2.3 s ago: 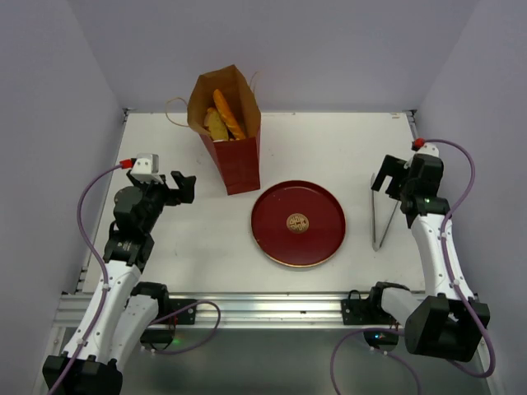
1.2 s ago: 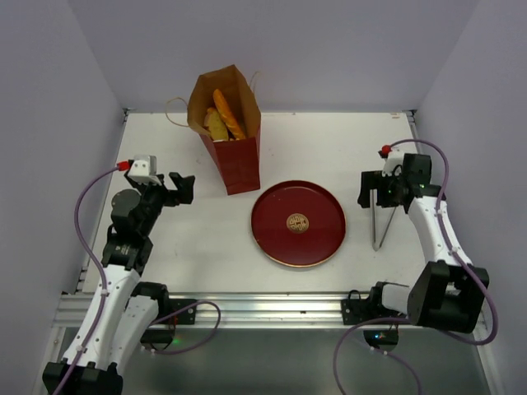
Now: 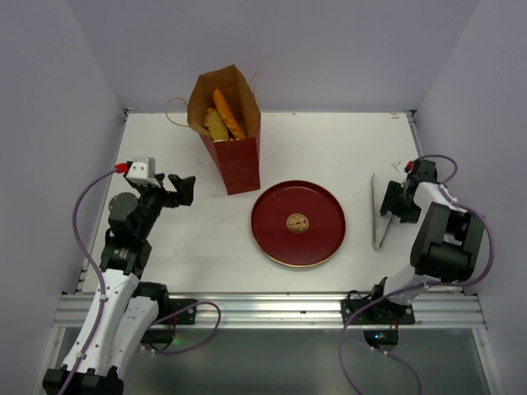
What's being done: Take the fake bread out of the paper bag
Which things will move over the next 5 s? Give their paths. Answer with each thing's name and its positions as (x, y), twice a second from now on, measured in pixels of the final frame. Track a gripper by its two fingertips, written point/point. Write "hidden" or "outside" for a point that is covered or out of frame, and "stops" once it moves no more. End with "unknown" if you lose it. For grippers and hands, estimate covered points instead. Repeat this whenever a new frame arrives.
metal tongs: (382, 211) (382, 211) (383, 211) (378, 200) (371, 185) (365, 172) stops
robot's right gripper: (383, 214)/(400, 220) (387, 215)/(397, 218) (391, 215)/(394, 216) (391, 211)/(392, 212) (393, 181)/(394, 181) (372, 172)/(372, 172) (371, 172)/(374, 171) (369, 167)/(389, 163) (363, 187)/(384, 177) (358, 188)/(377, 177) (358, 186)/(376, 176)

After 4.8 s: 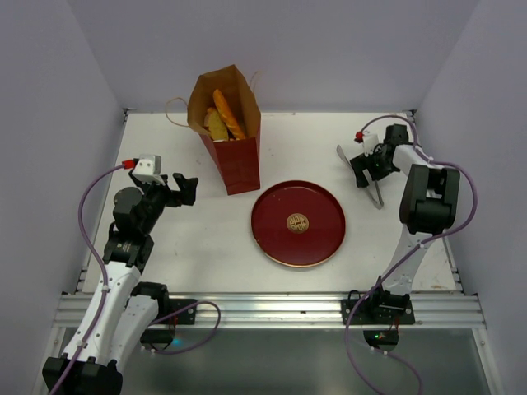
metal tongs: (365, 174) (365, 174) (365, 174) (366, 175) (365, 171) (363, 166) (361, 168) (355, 173) (350, 175) (347, 176) (345, 176)
robot's left gripper: (168, 175)/(196, 178) (168, 175)/(196, 178) (168, 175)/(196, 178) (168, 175)/(196, 178) (168, 175)/(196, 178) (168, 175)/(197, 178) (170, 175)/(198, 179) (172, 173)/(199, 174) (173, 140)/(195, 128) (178, 136)/(195, 124) (185, 125)/(194, 119)
robot's right gripper: (358, 185)/(376, 175) (358, 187)/(375, 177) (362, 186)/(373, 180) (366, 185)/(370, 183) (368, 182)/(372, 181) (363, 173)/(370, 170) (359, 177)/(367, 174) (354, 183)/(363, 178) (350, 185)/(358, 180) stops

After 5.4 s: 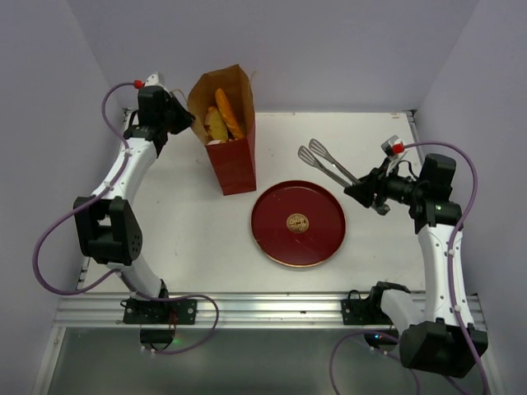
red paper bag: (226, 132) (214, 132) (209, 151) (217, 169) stops
metal tongs: (343, 177) (332, 158) (305, 161) (289, 173) (284, 190) (269, 187) (259, 177) (255, 175) stops
yellow bread slice: (217, 127) (199, 117) (209, 133) (225, 158) (225, 159) (223, 159) (222, 157) (222, 157) (222, 157) (223, 156) (226, 153)
scored baguette: (230, 116) (213, 116) (222, 137) (237, 161) stops
braided orange bread: (212, 129) (200, 142) (200, 164) (205, 182) stops
robot's left gripper: (194, 117)/(194, 117) (189, 102)/(189, 102) (201, 117)/(201, 117) (212, 140)/(212, 140) stops
robot's right gripper: (345, 189)/(353, 182) (338, 172)/(344, 163) (307, 172)/(312, 165) (292, 184)/(298, 178) (284, 200)/(291, 192) (269, 192)/(277, 191) (256, 181)/(264, 185) (255, 182)/(262, 188) (255, 182)/(262, 189) (252, 179)/(257, 185) (257, 176)/(258, 178)

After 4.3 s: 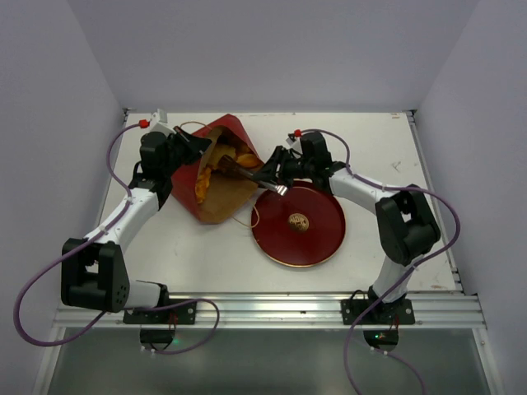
red paper bag: (217, 169) (217, 169) (216, 168) (215, 168) (211, 171) (209, 178) (208, 182) stops
metal tongs: (254, 175) (256, 174) (264, 173) (282, 186) (313, 204) (331, 218) (332, 216) (330, 207) (335, 201) (339, 195) (289, 214)
yellow bread slice: (222, 157) (225, 155) (228, 152) (232, 167) (251, 190) (272, 208) (277, 210) (280, 202) (280, 204) (280, 204) hidden
scored baguette: (236, 160) (237, 160) (237, 159) (233, 158) (231, 161) (229, 169) (228, 172) stops
braided orange bread: (203, 179) (203, 179) (203, 178) (200, 177) (196, 180) (193, 186) (192, 189) stops
wide orange bread loaf: hidden hidden hidden hidden (226, 149) (224, 156) (223, 161) stops
robot's left gripper: (210, 140)/(210, 140) (210, 140)/(210, 140) (209, 140)/(209, 140) (206, 136)/(206, 136) (200, 137)/(200, 137) (192, 140)/(192, 140) (190, 144)/(190, 144) (190, 145)/(190, 145) (190, 146)/(190, 146) (191, 146)/(191, 146) (195, 148)/(195, 148)
robot's right gripper: (252, 179)/(259, 185) (253, 178)/(255, 181) (266, 175)/(268, 177) (283, 193)/(285, 193) (319, 210)/(321, 208) (338, 225)/(340, 222) (333, 224)/(335, 223) (332, 211)/(337, 209) (337, 205)/(345, 204) (345, 199)/(351, 194) (296, 225)/(296, 213)

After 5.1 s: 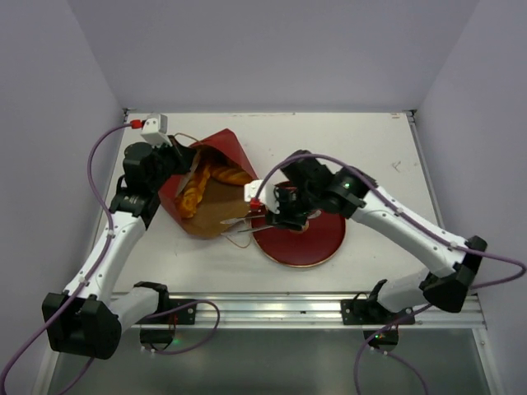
metal tongs: (268, 222) (245, 194) (237, 199) (229, 202) (226, 199) (225, 198) (225, 197) (227, 198) (239, 198) (253, 198) (260, 199)
wide orange bread loaf: (222, 162) (219, 167) (215, 173) (209, 179) (204, 183) (203, 185) (203, 185) (201, 188) (201, 192) (200, 197) (204, 200)
robot's right gripper: (278, 226)/(277, 213) (249, 191)/(248, 178) (242, 204)/(238, 191) (237, 209)/(232, 196) (232, 203)/(228, 190) (229, 201)/(226, 187) (229, 202)/(226, 188) (228, 200)/(227, 192) (244, 203)/(243, 195) (260, 201)/(259, 192) (274, 203)/(274, 194)

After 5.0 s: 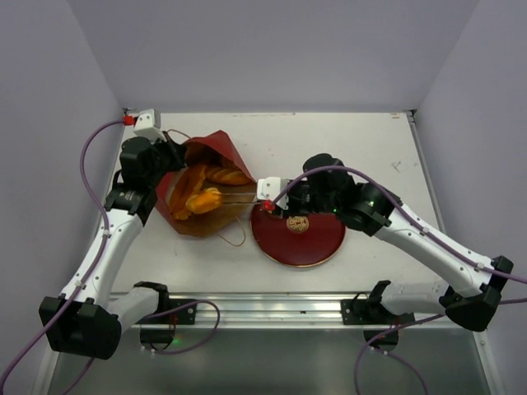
red paper bag: (204, 184) (200, 181) (197, 181) (193, 185) (189, 190) (189, 190) (190, 190) stops
metal tongs: (260, 199) (287, 190) (321, 194) (328, 202) (328, 215) (331, 218) (334, 212) (339, 207) (342, 204) (344, 203) (345, 223)
scored baguette: (225, 175) (217, 173) (213, 172) (209, 174) (204, 178) (203, 178) (204, 178) (206, 178) stops
braided orange bread: (184, 192) (182, 190) (178, 192) (175, 195) (170, 201) (170, 201) (171, 201) stops
wide orange bread loaf: (204, 201) (228, 180) (262, 168) (269, 174) (267, 200) (275, 209) (277, 206) (282, 204) (286, 202) (292, 199) (295, 204)
robot's left gripper: (185, 147)/(185, 147) (179, 144)/(179, 144) (171, 145)/(171, 145) (165, 147)/(165, 147) (156, 148)/(156, 148) (156, 151)/(156, 151) (159, 152)/(159, 152) (161, 153)/(161, 153) stops
robot's right gripper: (275, 203)/(276, 193) (303, 199)/(306, 189) (328, 202)/(333, 195) (326, 209)/(331, 205) (331, 222)/(336, 218) (332, 223)/(337, 221) (333, 216)/(338, 216) (340, 211)/(344, 212) (345, 205)/(351, 207) (346, 204)/(354, 207) (349, 205)/(358, 208)

